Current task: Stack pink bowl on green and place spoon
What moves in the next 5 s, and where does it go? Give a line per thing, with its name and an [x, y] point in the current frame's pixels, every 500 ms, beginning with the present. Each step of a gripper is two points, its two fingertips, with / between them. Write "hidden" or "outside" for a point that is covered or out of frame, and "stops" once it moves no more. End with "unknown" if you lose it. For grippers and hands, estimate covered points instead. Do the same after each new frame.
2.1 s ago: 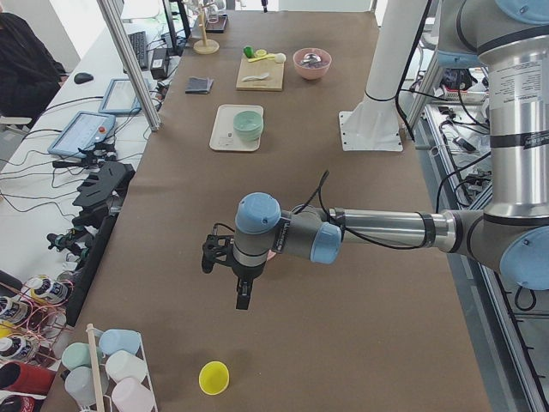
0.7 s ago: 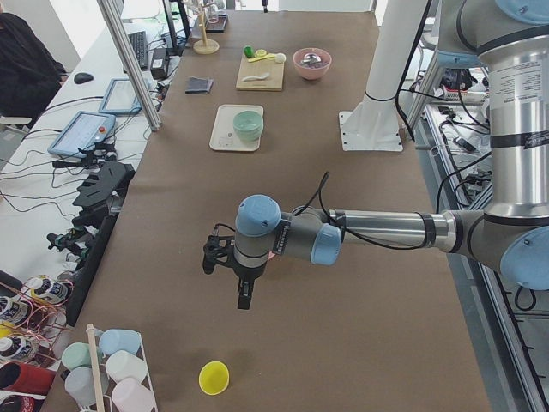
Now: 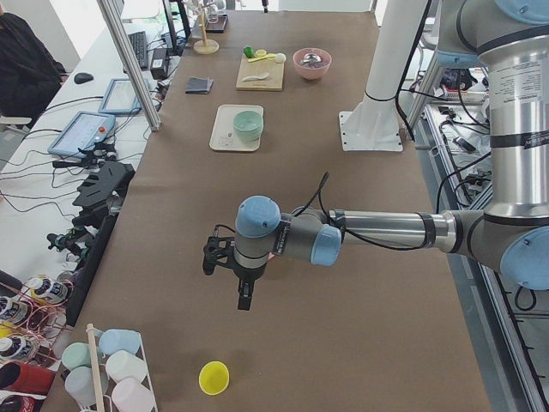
small pink bowl: [260, 243] [260, 243] [260, 243] [260, 243] [260, 243] [260, 243] [260, 243] [260, 232] [259, 213] [257, 195] [249, 182]
robot's left gripper: [243, 305]/[247, 273] [243, 305]/[247, 274] [243, 303]/[247, 272] [218, 273]/[226, 244] [212, 249]/[217, 223] [234, 272]/[239, 247] [252, 277]/[258, 253] [259, 269]/[261, 260] [264, 246]/[264, 245] [253, 210]/[253, 209] [244, 186]/[244, 185]
robot's right gripper: [266, 12]/[267, 6] [266, 12]/[267, 6] [266, 12]/[266, 5] [265, 12]/[266, 5] [265, 12]/[265, 5] [264, 13]/[265, 6] [264, 13]/[265, 6] [264, 13]/[265, 6] [261, 11]/[261, 6] [252, 17]/[251, 11] [245, 40]/[244, 33]

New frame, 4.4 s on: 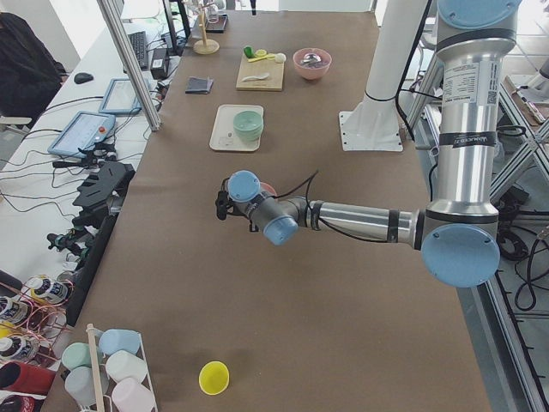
small pink bowl: [259, 198] [251, 185] [243, 173] [237, 162] [236, 162] [234, 157] [229, 148] [230, 138] [238, 127] [245, 116] [246, 118]
white spoon: [256, 77] [256, 77] [256, 77] [256, 77] [256, 77] [256, 76] [254, 72] [251, 68] [248, 63] [245, 58] [245, 58]
robot's left gripper: [257, 220]/[257, 219] [246, 191]/[246, 190] [241, 180]/[241, 179] [239, 178]/[239, 177] [238, 177]/[238, 176] [238, 177]/[238, 176] [237, 174]/[237, 173] [232, 139]/[232, 139] [244, 120]/[243, 119] [247, 124]/[247, 123] [247, 127]/[247, 126]
robot's right gripper: [254, 15]/[254, 9] [247, 32]/[245, 26] [245, 65]/[244, 57] [250, 82]/[248, 74] [251, 83]/[250, 77] [250, 80]/[250, 78] [248, 77]/[248, 75] [244, 68]/[244, 67] [240, 61]/[240, 60] stops

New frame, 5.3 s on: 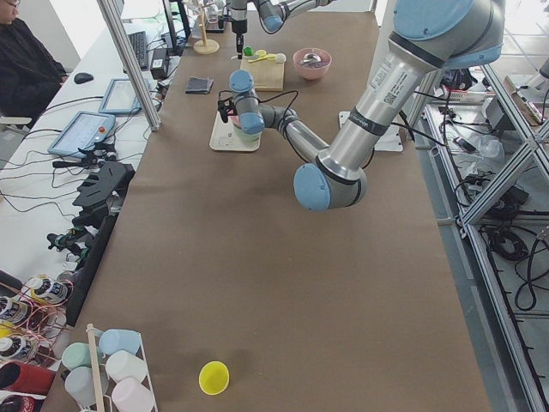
white spoon: [245, 58] [245, 58] [245, 61] [242, 74] [240, 86] [240, 96] [240, 106] [240, 116] stops
robot's left gripper: [248, 127]/[248, 126] [248, 128]/[248, 126] [248, 130]/[244, 113] [225, 147]/[222, 125] [216, 187]/[217, 164] [216, 195]/[218, 171] [217, 197]/[218, 173] [217, 197]/[219, 173] [212, 197]/[214, 172] [200, 229]/[207, 203] [222, 269]/[229, 241]
robot's right gripper: [239, 59]/[240, 58] [239, 59]/[239, 58] [237, 59]/[237, 57] [228, 62]/[229, 61] [229, 83]/[231, 82] [230, 103]/[231, 102] [231, 110]/[232, 109] [230, 110]/[234, 108] [227, 101]/[233, 95] [237, 67]/[239, 57] [250, 32]/[250, 23]

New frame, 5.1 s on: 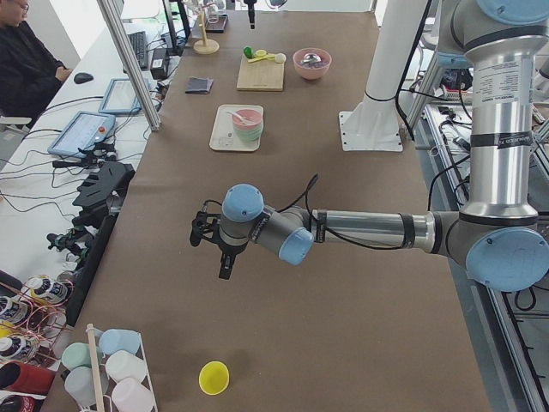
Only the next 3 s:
robot's left gripper: [224, 273]/[230, 245] [227, 290]/[232, 261] [228, 296]/[235, 266] stops
robot's right gripper: [253, 29]/[252, 20] [263, 18]/[263, 11] [265, 15]/[266, 8] stops

